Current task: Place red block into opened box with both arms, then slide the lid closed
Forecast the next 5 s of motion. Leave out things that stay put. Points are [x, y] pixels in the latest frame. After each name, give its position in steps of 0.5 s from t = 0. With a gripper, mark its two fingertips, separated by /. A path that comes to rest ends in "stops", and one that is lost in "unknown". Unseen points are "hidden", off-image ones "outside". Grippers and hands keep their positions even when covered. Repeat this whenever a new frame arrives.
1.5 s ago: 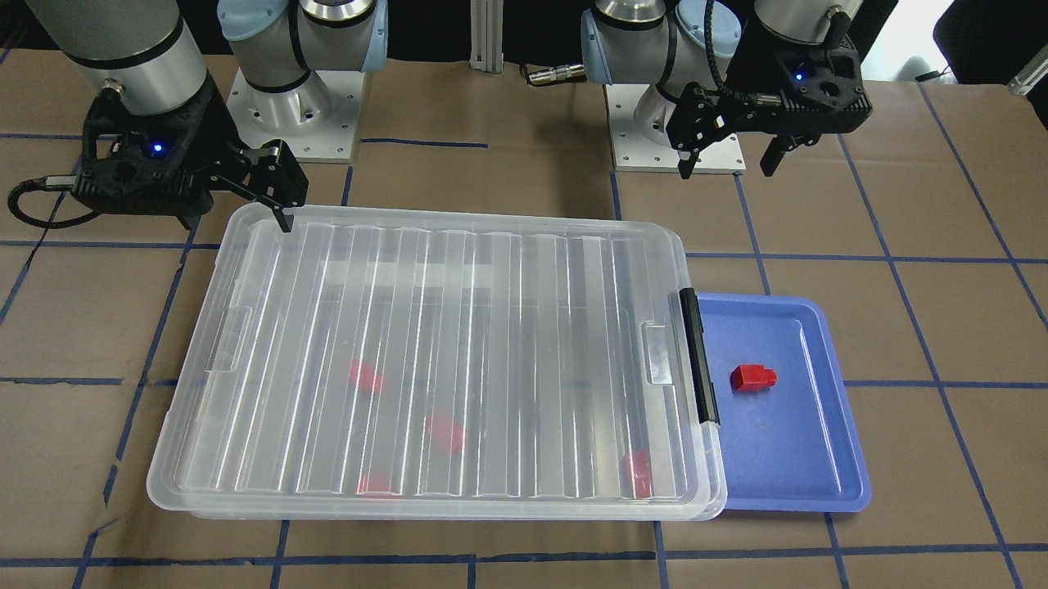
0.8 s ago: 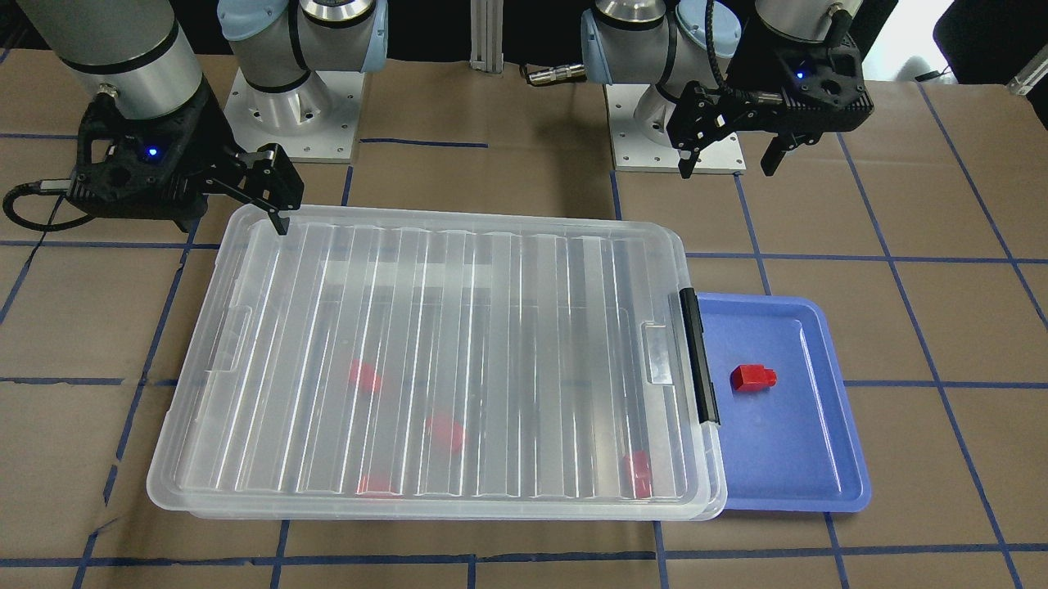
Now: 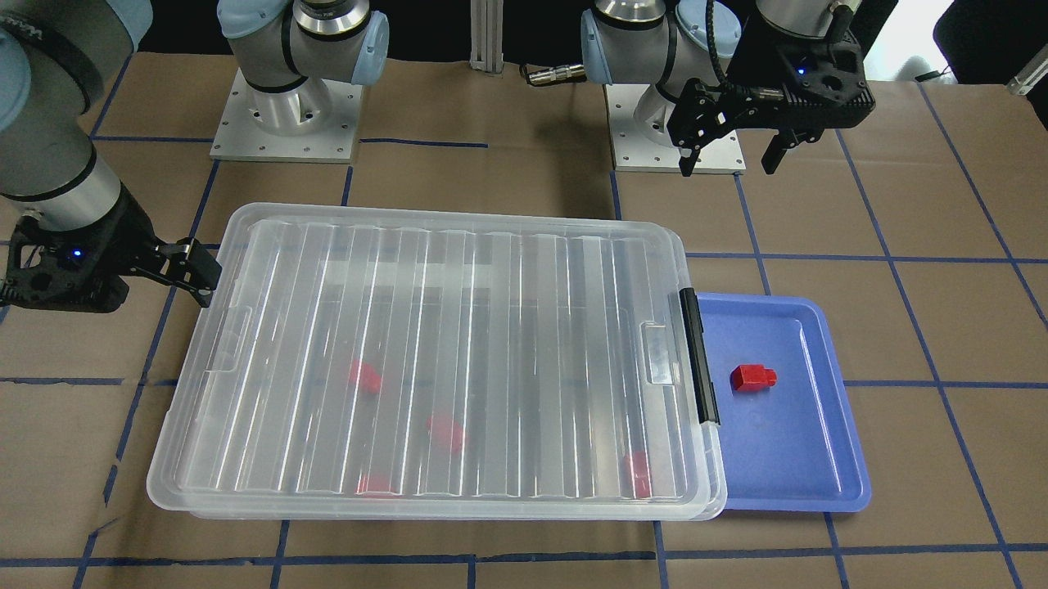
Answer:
clear ribbed plastic lid: [442, 363] [441, 363] [439, 363] [437, 363] [403, 364] [369, 365] [336, 363] [304, 359] [278, 357] [271, 356] [264, 355]
robot's left gripper: [762, 170]/[687, 172] [762, 170]/[686, 172] [761, 170]/[685, 172] [759, 170]/[684, 171] [759, 170]/[684, 171] [760, 173]/[683, 170] [765, 189]/[689, 165] [782, 225]/[723, 177] [804, 291]/[774, 229] [795, 346]/[777, 284] [786, 377]/[768, 321]
robot's right gripper: [207, 297]/[129, 292] [215, 303]/[140, 299] [221, 302]/[148, 300] [223, 303]/[149, 305] [205, 307]/[130, 310] [164, 312]/[87, 315] [132, 308]/[53, 309] [94, 301]/[14, 298] [67, 296]/outside [37, 282]/outside [51, 237]/outside

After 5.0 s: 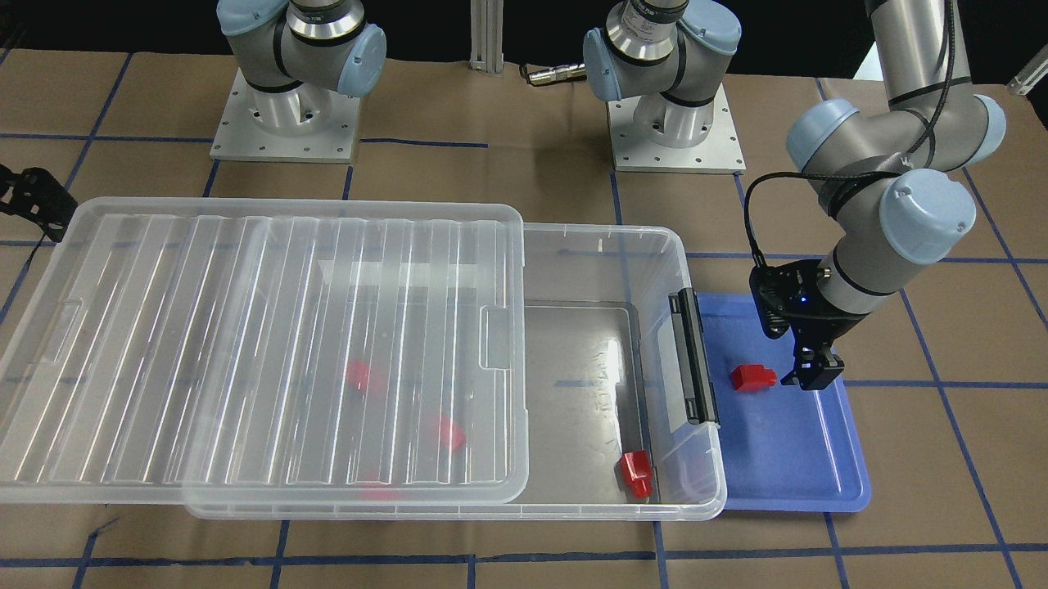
red block: [753, 378] [753, 378] [753, 378] [758, 368] [765, 353] [732, 351] [675, 357] [619, 362] [591, 379] [588, 388] [589, 388]
robot's left gripper: [784, 380]/[767, 324] [765, 401]/[751, 346] [758, 400]/[747, 354] [757, 393]/[752, 373] [766, 379]/[761, 358] [764, 327]/[757, 304] [686, 314]/[679, 290] [613, 349]/[609, 326] [590, 391]/[587, 369] [587, 398]/[583, 373] [600, 380]/[591, 320]
robot's right gripper: [59, 235]/outside [190, 204]/[103, 191] [282, 189]/[199, 179] [287, 188]/[204, 178] [287, 190]/[204, 180] [288, 192]/[205, 182] [286, 198]/[204, 188] [284, 201]/[202, 191] [269, 208]/[189, 195] [253, 207]/[174, 194] [188, 211]/[107, 200]

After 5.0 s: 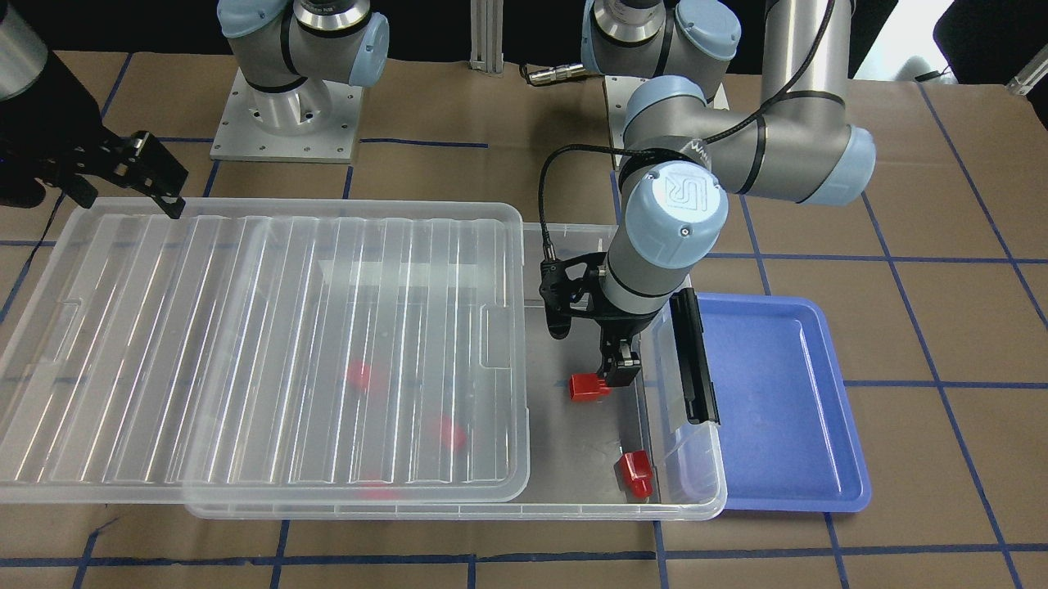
clear ribbed plastic lid: [264, 355] [264, 355] [264, 355] [264, 355] [264, 355] [269, 354] [275, 354] [288, 355] [306, 358] [327, 360] [355, 362]
robot's left gripper: [603, 372]/[593, 312] [635, 287]/[611, 224] [674, 241]/[623, 188] [716, 241]/[638, 212] [727, 226]/[645, 218] stops
robot's right gripper: [179, 211]/[97, 201] [57, 215]/outside outside outside [21, 287]/outside [43, 282]/outside [63, 276]/outside [77, 275]/[9, 271] [94, 281]/[25, 275] [109, 285]/[39, 279] [133, 289]/[62, 281]

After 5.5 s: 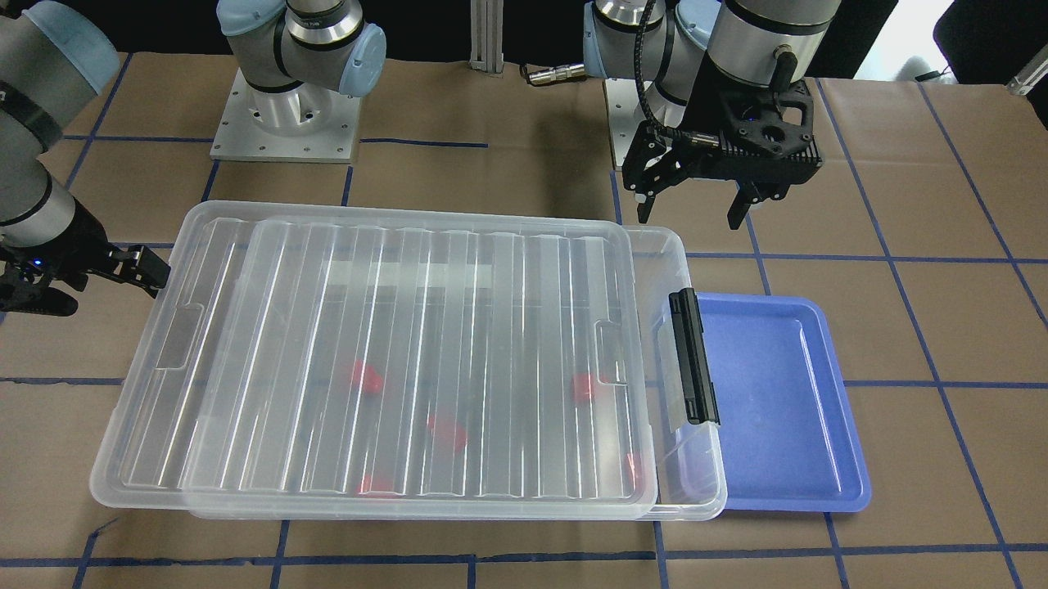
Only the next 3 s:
clear ribbed plastic lid: [387, 363] [423, 363] [450, 364] [455, 366] stops
robot's right gripper: [158, 291]/[87, 284] [191, 295]/[120, 288] [215, 296]/[143, 290] [197, 291]/[120, 285] [187, 245]/[101, 235] [281, 205]/[195, 194] [296, 200]/[210, 191]

